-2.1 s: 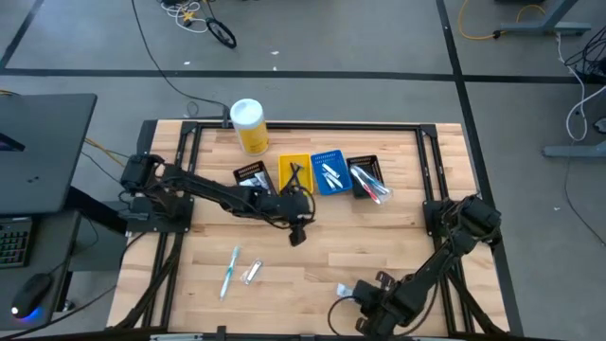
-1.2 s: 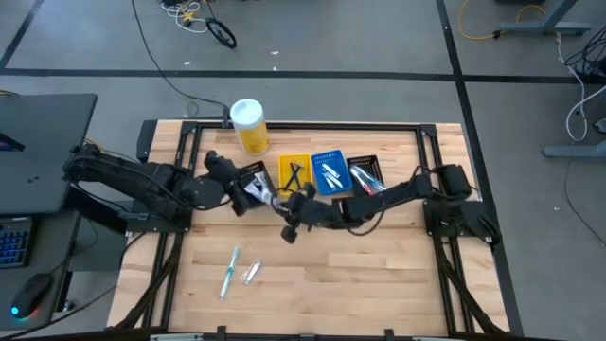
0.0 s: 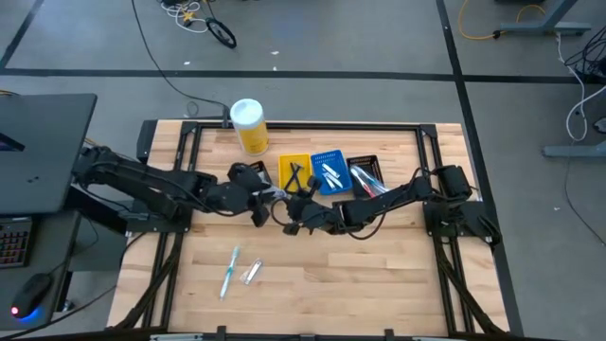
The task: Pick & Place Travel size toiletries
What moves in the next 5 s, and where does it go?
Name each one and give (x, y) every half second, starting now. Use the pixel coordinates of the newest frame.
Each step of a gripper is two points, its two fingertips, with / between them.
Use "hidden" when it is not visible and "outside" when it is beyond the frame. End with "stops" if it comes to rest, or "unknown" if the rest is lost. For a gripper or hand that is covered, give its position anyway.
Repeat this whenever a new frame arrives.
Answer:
small white toothpaste tube: (272, 192) (274, 188) (272, 187) (266, 184) (257, 180) hidden hidden hidden (255, 189) stops
robot's left gripper: (271, 185)/(275, 191) (264, 184)/(268, 190) (269, 184)/(270, 185) (260, 175)/(260, 175) (249, 173)/(250, 173) (251, 179)/(253, 181) (250, 178)/(255, 185) (252, 204)/(255, 213) (229, 241)/(234, 248) (227, 258)/(233, 263) (234, 258)/(239, 264)
robot's right gripper: (282, 195)/(284, 191) (282, 191)/(284, 188) (279, 194)/(281, 190) (283, 197)/(288, 188) (298, 229)/(300, 218) (309, 247)/(309, 233) (323, 256)/(324, 242) (323, 255)/(325, 242) (321, 256)/(323, 242) (314, 256)/(316, 243) (314, 256)/(316, 244)

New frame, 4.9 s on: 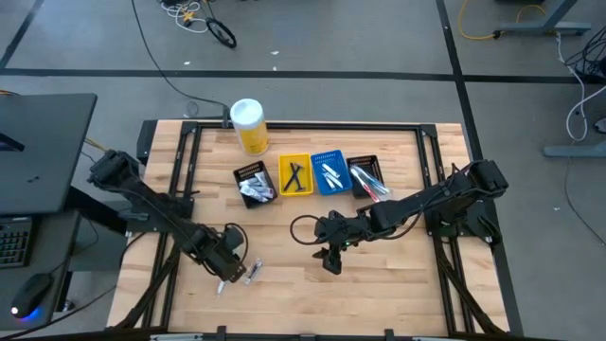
wrapped silver nail clipper: (252, 272) (252, 272) hidden hidden (294, 246) (297, 246) (299, 244) (304, 244) (318, 197) (324, 171) hidden
robot's left gripper: (232, 256)/(236, 262) (250, 266)/(255, 275) (251, 264)/(254, 272) (268, 256)/(269, 259) (291, 249)/(291, 253) (294, 247)/(294, 250) (295, 246)/(295, 249) (295, 242)/(296, 250) (295, 237)/(297, 247) stops
robot's right gripper: (314, 257)/(316, 244) (312, 257)/(314, 244) (306, 249)/(309, 236) (296, 260)/(294, 245) (298, 257)/(295, 243) (301, 253)/(298, 242) (299, 250)/(298, 246) (309, 250)/(308, 245) (320, 201)/(322, 197) (329, 175)/(332, 172) (324, 172)/(328, 169)

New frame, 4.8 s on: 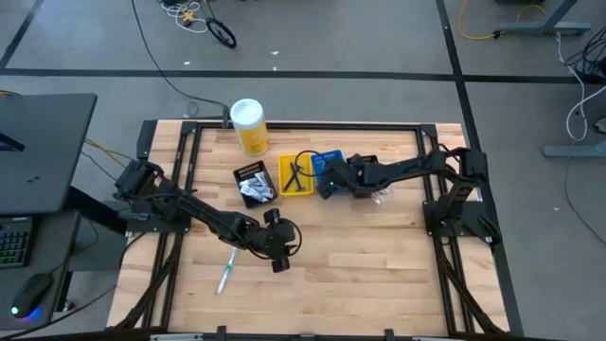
wrapped teal and white toothbrush: (227, 270) (227, 270) (227, 270) (226, 269) (227, 258) (252, 233) (277, 208) (289, 200) (292, 203) (302, 199) (329, 189)
robot's left gripper: (294, 235)/(296, 246) (267, 236)/(271, 245) (230, 245)/(237, 253) (230, 255)/(237, 261) (230, 249)/(235, 253) (254, 235)/(255, 236) (285, 204)/(286, 205) (294, 201)/(295, 202) (297, 200)/(298, 201) (296, 199)/(297, 202) (292, 199)/(295, 205)
robot's right gripper: (328, 173)/(333, 170) (305, 186)/(309, 181) (298, 200)/(301, 195) (297, 201)/(300, 196) (296, 203)/(299, 198) (296, 216)/(297, 209) (297, 235)/(297, 225) (286, 215)/(287, 205) (284, 212)/(286, 204) (286, 209)/(286, 207) (297, 208)/(298, 207)

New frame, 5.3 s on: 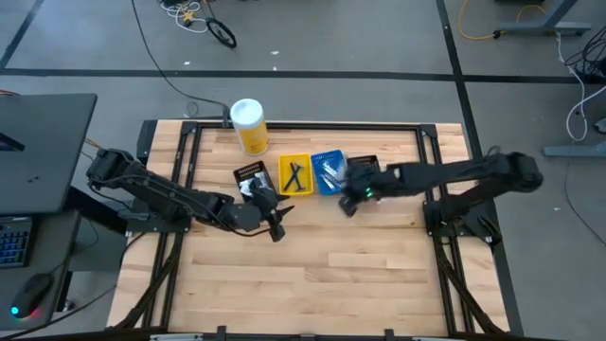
wrapped teal and white toothbrush: (345, 183) (368, 184) (366, 184) (363, 189) (362, 186) (362, 183) (365, 183) (370, 184) stops
black basket of toothbrushes: (365, 176) (365, 176) (365, 176) (365, 176) (366, 174) (367, 172) (371, 172) (376, 172) stops
robot's left gripper: (289, 197)/(294, 206) (289, 196)/(294, 205) (289, 196)/(294, 204) (289, 196)/(294, 204) (289, 196)/(294, 205) (289, 196)/(294, 205) (289, 196)/(294, 205) (284, 194)/(288, 201) (241, 183)/(241, 183) (230, 190)/(230, 191) (230, 191)/(230, 192)
robot's right gripper: (338, 192)/(339, 190) (372, 179)/(374, 177) (370, 184)/(373, 181) (352, 179)/(354, 177) (352, 178)/(355, 175) (355, 175)/(358, 172) (357, 170)/(360, 167) (349, 181)/(350, 178) (375, 187)/(375, 187) (376, 199)/(376, 199) (378, 202)/(378, 202)

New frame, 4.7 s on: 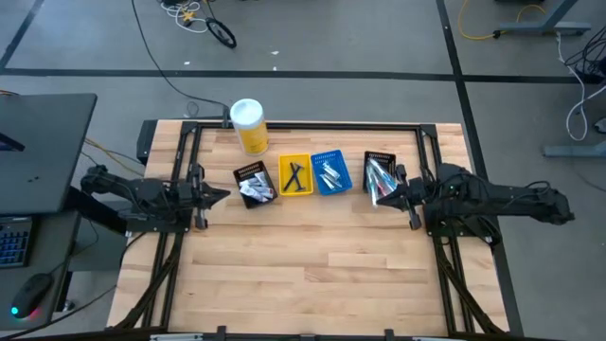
robot's left gripper: (230, 191)/(230, 192) (232, 196)/(232, 196) (235, 202)/(235, 203) stops

